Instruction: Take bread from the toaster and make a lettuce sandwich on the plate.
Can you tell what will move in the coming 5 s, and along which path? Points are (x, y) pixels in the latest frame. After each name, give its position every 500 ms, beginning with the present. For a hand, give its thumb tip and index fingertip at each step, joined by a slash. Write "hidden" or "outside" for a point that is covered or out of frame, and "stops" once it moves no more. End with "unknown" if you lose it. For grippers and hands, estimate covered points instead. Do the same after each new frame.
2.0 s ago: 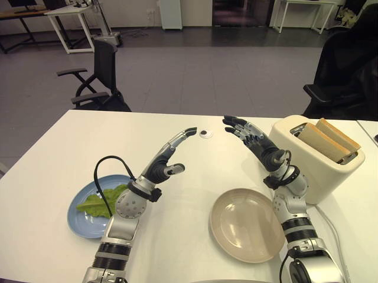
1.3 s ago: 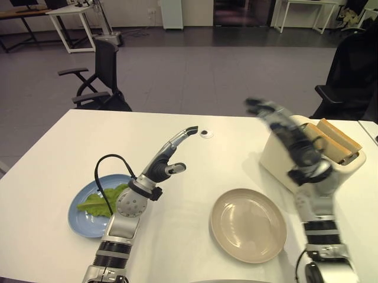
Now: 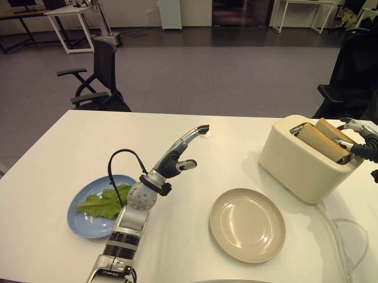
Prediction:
slice of bread: (331, 142) (331, 140) (324, 136) (256, 204) (247, 223) stops
green lettuce leaf: (109, 202) (109, 202) (109, 202) (110, 202) (108, 203) (108, 202) (110, 200) (111, 200) (112, 200) (132, 194) (252, 199)
left robot hand: (196, 164)/(209, 126) (195, 165)/(208, 127) (128, 169)/(131, 130) (115, 203)/(113, 177) (99, 213)/(99, 199) (104, 211)/(97, 198) (100, 207)/(99, 190) (99, 206)/(99, 191) (97, 205)/(99, 193) (110, 191)/(115, 180) (230, 189)/(235, 179)
right robot hand: (333, 140)/(337, 129) (337, 141)/(341, 128) (360, 122)/(343, 101) (267, 190)/(253, 180) (247, 195)/(231, 188) (248, 194)/(228, 186) (249, 194)/(225, 185) (251, 195)/(224, 186) (251, 197)/(225, 187) (264, 171)/(235, 163) (287, 146)/(252, 136)

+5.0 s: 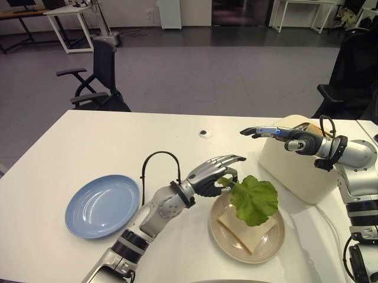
slice of bread: (247, 224) (247, 224) (247, 224) (247, 224) (247, 224) (248, 224) (249, 225) (242, 221) (240, 219) (231, 201) (220, 179)
slice of bread: (322, 148) (322, 148) (322, 148) (323, 146) (314, 147) (273, 184) (252, 212) (239, 216) (236, 215) (227, 198) (217, 176)
green lettuce leaf: (252, 199) (247, 215) (247, 214) (246, 214) (246, 214) (247, 214) (248, 216) (243, 213) (241, 212) (232, 195) (221, 174)
beige plate: (248, 225) (248, 225) (248, 225) (248, 225) (248, 225) (248, 225) (250, 227) (243, 222) (241, 221) (232, 203) (221, 180)
left robot hand: (230, 189)/(235, 179) (245, 217)/(252, 193) (230, 190)/(238, 153) (210, 168)/(217, 127) (205, 177)/(213, 132) (200, 215)/(217, 153) (219, 259)/(245, 210) (224, 267)/(249, 222) (208, 244)/(227, 198) (203, 222)/(215, 188) (200, 201)/(207, 185)
right robot hand: (287, 146)/(252, 136) (281, 153)/(248, 143) (319, 141)/(315, 114) (324, 145)/(329, 131) (318, 143)/(319, 128) (277, 172)/(265, 157) (253, 199)/(238, 187) (251, 203)/(228, 181) (286, 210)/(245, 178) (276, 206)/(243, 181) (252, 197)/(235, 185)

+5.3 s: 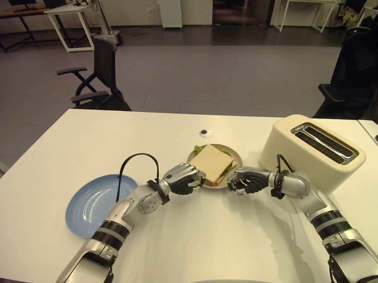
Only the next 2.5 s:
left robot hand: (199, 189)/(203, 182) (184, 176)/(194, 130) (174, 165)/(184, 124) (178, 166)/(188, 124) (179, 167)/(188, 125) (181, 168)/(190, 126)
right robot hand: (237, 192)/(230, 187) (257, 166)/(229, 139) (268, 152)/(226, 117) stops

